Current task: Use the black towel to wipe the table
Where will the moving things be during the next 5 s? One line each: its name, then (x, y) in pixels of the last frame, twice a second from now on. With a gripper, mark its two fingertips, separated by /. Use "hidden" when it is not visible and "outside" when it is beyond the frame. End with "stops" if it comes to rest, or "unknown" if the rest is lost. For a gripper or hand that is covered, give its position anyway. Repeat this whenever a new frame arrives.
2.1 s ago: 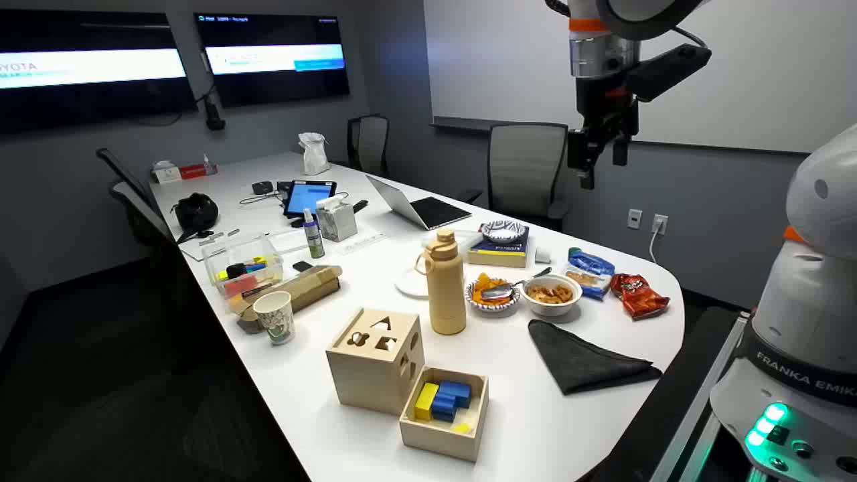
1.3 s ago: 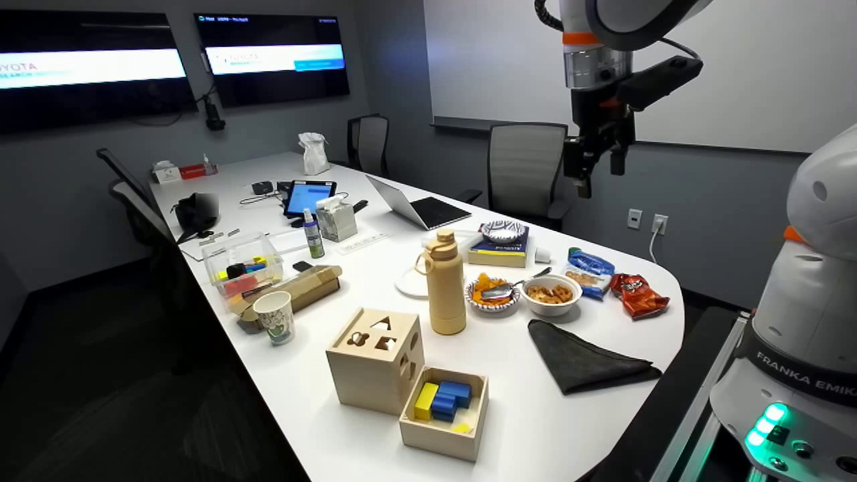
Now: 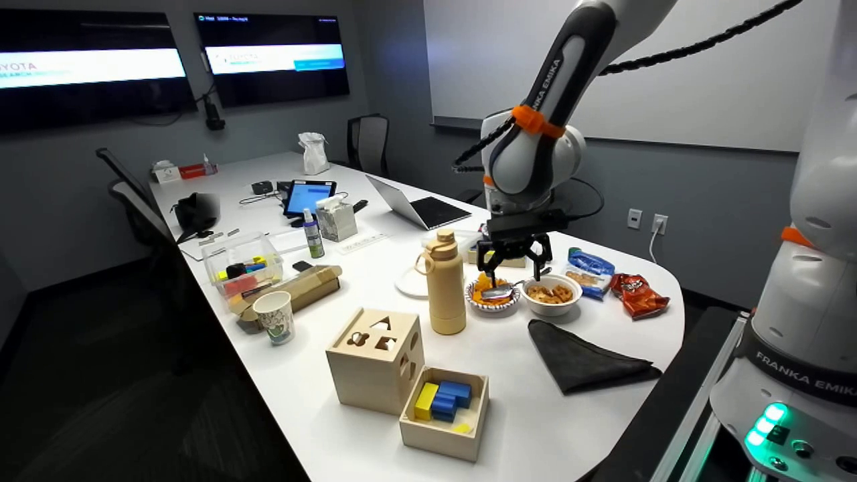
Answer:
black towel: (583, 360) (583, 360) (583, 360) (583, 360) (583, 360) (582, 360) (573, 357) (551, 354) (551, 357) (575, 364) (583, 361)
gripper: (535, 280)/(496, 286) (537, 301)/(499, 306) (546, 313)/(510, 315) (552, 325)/(516, 326) (550, 328)/(522, 328) (540, 331)/(532, 332) (528, 328)/(525, 328) (506, 318)/(504, 318) (508, 322)/(506, 321) (544, 330)/(542, 330) (553, 318)/(550, 317)

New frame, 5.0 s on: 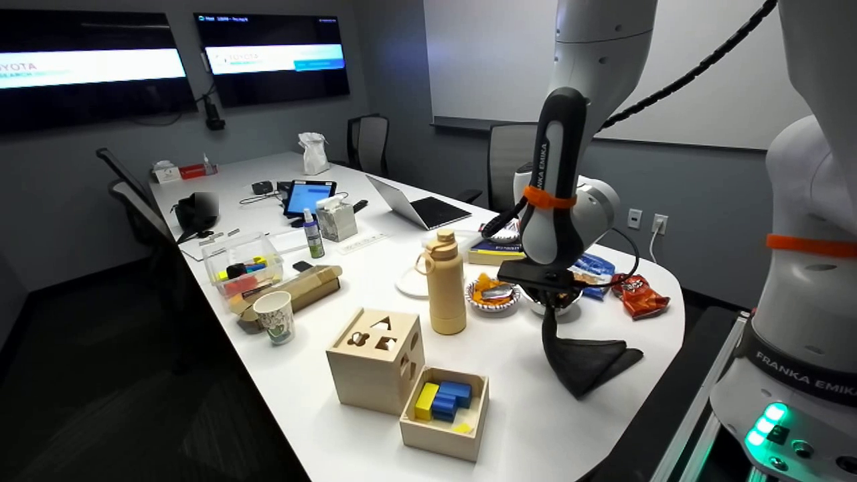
black towel: (583, 361) (570, 347) (558, 335) (554, 334) (549, 334) stops
gripper: (553, 318)/(550, 317) (556, 307)/(553, 307) (530, 285)/(527, 284) (525, 282)/(522, 282) (541, 290)/(539, 289) (556, 302)/(554, 302) (567, 320)/(564, 319) (572, 326)/(563, 325) (587, 325)/(555, 319) (565, 315)/(527, 307) (559, 325)/(522, 315)

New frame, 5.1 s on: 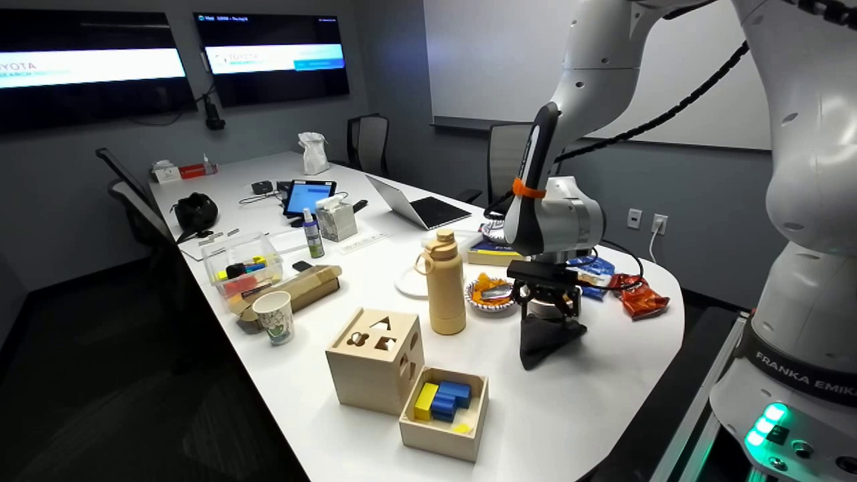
black towel: (548, 339) (543, 339) (528, 342) (513, 351) (509, 362) (530, 366) (538, 359) (529, 370) (521, 381) (549, 391) (554, 373)
gripper: (562, 328)/(525, 319) (557, 339)/(525, 331) (535, 338)/(523, 335) (507, 349)/(500, 349) (507, 363)/(500, 363) (540, 371)/(532, 370) (540, 351)/(532, 349) (506, 355)/(499, 354) (511, 380)/(503, 378) (556, 398)/(547, 395) (578, 372)/(570, 369)

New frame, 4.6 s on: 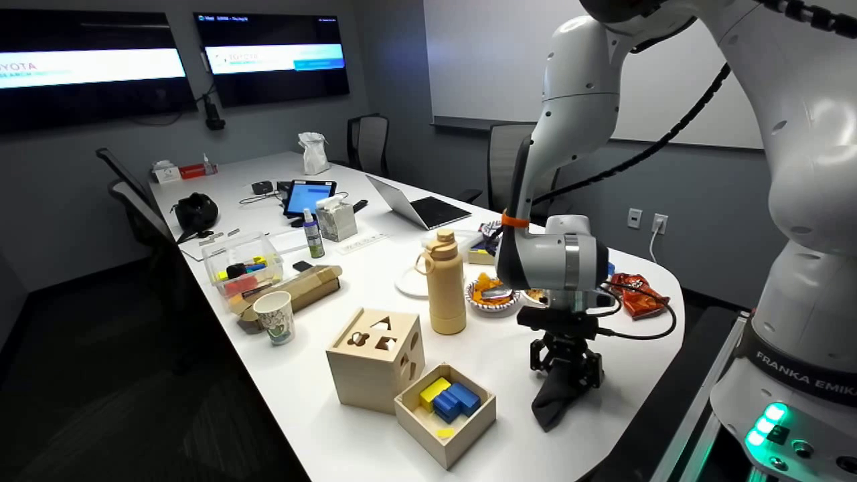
black towel: (560, 392) (553, 368) (548, 360) (566, 372) (599, 364) (588, 335) (569, 335) (563, 354) (542, 349) (523, 349) (515, 365)
white bowl of pretzels: (552, 295) (552, 295) (552, 295) (552, 295) (552, 295) (547, 293) (536, 287) stops
gripper: (566, 396)/(558, 393) (573, 365)/(565, 363) (547, 359)/(540, 358) (572, 378)/(564, 377) (608, 365)/(599, 363) (596, 333)/(589, 331) (575, 335)/(567, 334) (566, 353)/(558, 352) (544, 353)/(536, 353) (524, 350)/(516, 351) (510, 363)/(503, 364)

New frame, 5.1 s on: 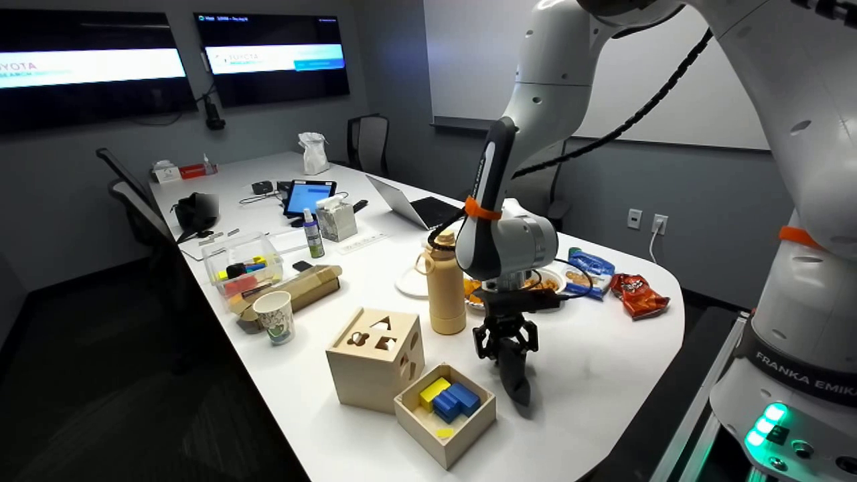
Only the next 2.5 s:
black towel: (513, 370) (548, 382) (573, 351) (583, 332) stops
gripper: (511, 369)/(503, 370) (552, 384)/(543, 384) (578, 345)/(570, 343) (592, 332)/(585, 329) (596, 330)/(581, 323) (608, 327)/(573, 310)

